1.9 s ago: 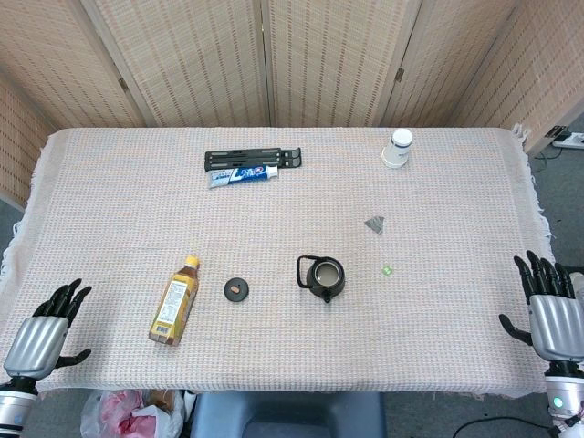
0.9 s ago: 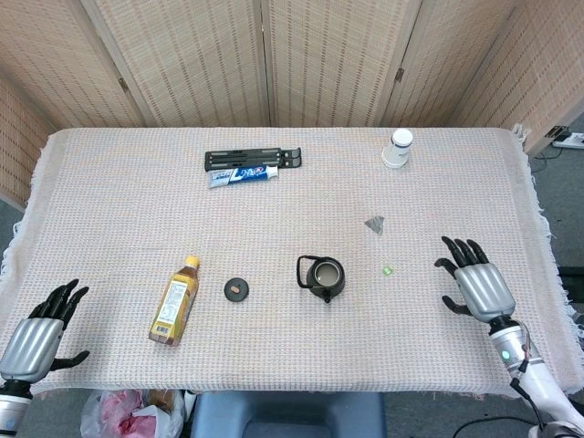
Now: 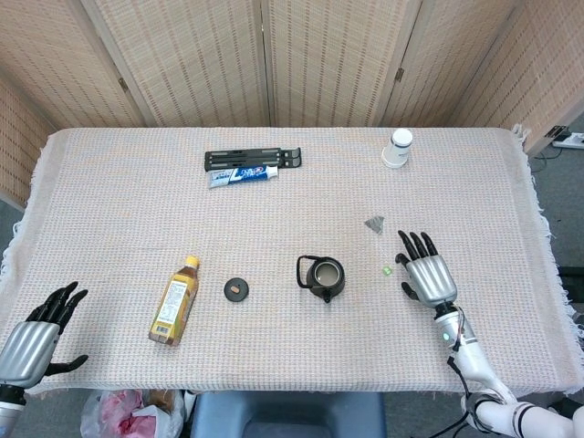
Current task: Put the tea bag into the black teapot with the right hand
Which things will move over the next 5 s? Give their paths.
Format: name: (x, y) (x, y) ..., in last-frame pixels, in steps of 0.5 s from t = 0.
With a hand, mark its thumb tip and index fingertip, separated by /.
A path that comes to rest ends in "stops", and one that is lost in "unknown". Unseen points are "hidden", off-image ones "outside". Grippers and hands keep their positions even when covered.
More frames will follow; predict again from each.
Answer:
grey pyramid tea bag: (375, 224) (375, 224) (375, 224) (375, 224) (375, 224) (375, 224) (375, 224) (375, 224) (362, 275) (351, 241) (318, 273)
right robot hand: (402, 284)/(397, 261) (394, 281)/(391, 264) (391, 277)/(388, 262) (388, 276)/(385, 263) (387, 275)/(384, 265) (386, 275)/(385, 267) (385, 273)/(386, 266) (381, 257)/(384, 252) (370, 240)/(373, 235) (350, 234)/(353, 228) (333, 237)/(336, 232)

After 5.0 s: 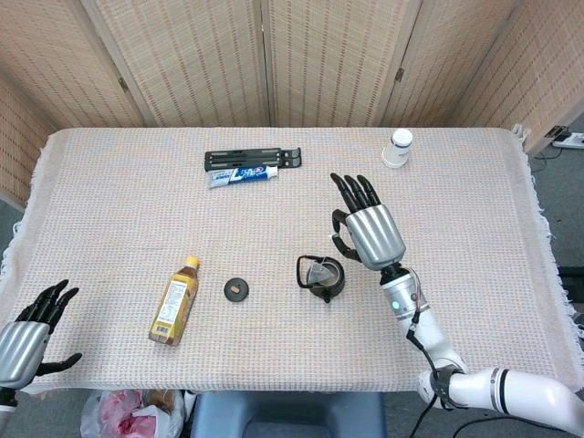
right robot hand: (333, 237)/(336, 232) (338, 251)/(340, 245) (367, 261)/(368, 253) (398, 272)/(392, 238) (399, 266)/(376, 233) (369, 272)/(344, 251) (359, 285)/(336, 266) (352, 284)/(330, 266) stops

